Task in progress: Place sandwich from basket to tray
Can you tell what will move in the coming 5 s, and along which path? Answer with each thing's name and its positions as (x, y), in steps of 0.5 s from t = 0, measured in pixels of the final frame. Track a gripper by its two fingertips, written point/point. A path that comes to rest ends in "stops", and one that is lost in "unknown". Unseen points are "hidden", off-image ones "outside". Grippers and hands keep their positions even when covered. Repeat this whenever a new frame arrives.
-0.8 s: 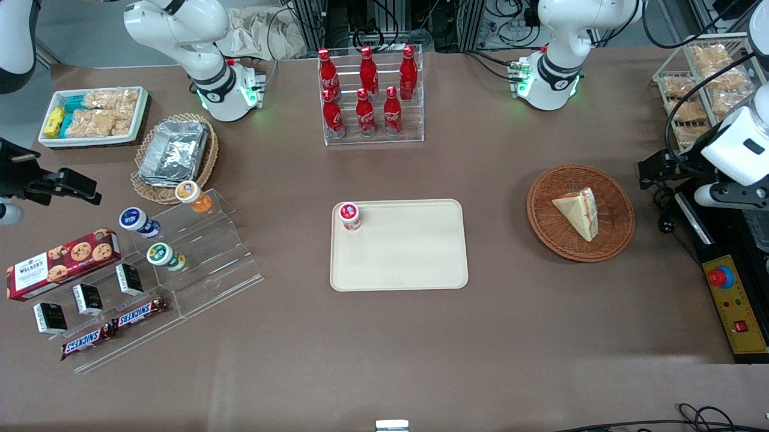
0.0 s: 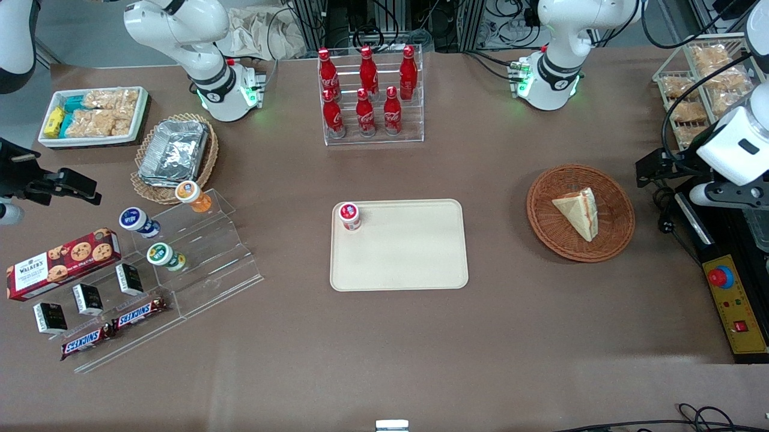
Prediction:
triangular sandwich: (579, 212) (579, 212) (579, 212) (579, 212) (579, 212) (579, 212) (579, 212) (579, 212) (581, 213) (584, 213) (601, 209)
gripper: (640, 183)/(691, 186) (642, 183)/(693, 186) (639, 181)/(690, 183) (629, 167)/(677, 169) (609, 165)/(649, 158) (593, 178)/(626, 164) (571, 194)/(597, 178) (569, 208)/(592, 191) (568, 212)/(585, 197) (574, 210)/(583, 202) (591, 202)/(601, 195)

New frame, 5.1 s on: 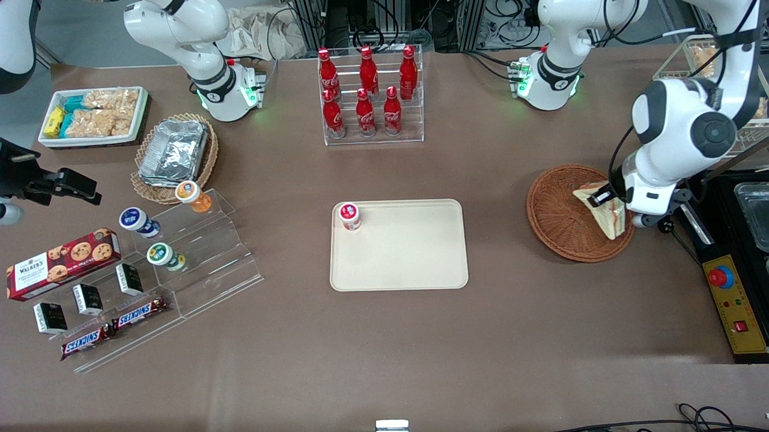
triangular sandwich: (603, 209) (619, 208) (585, 210) (515, 224) (489, 234) (463, 244) (453, 247) stops
gripper: (594, 201)/(604, 194) (619, 195)/(633, 191) (577, 194)/(591, 193) (508, 206)/(522, 205) (462, 224)/(474, 222) (451, 236)/(463, 234) (445, 237)/(457, 235) (436, 244)/(467, 238) (447, 244)/(482, 235) (502, 235)/(542, 229) (559, 226)/(604, 225)

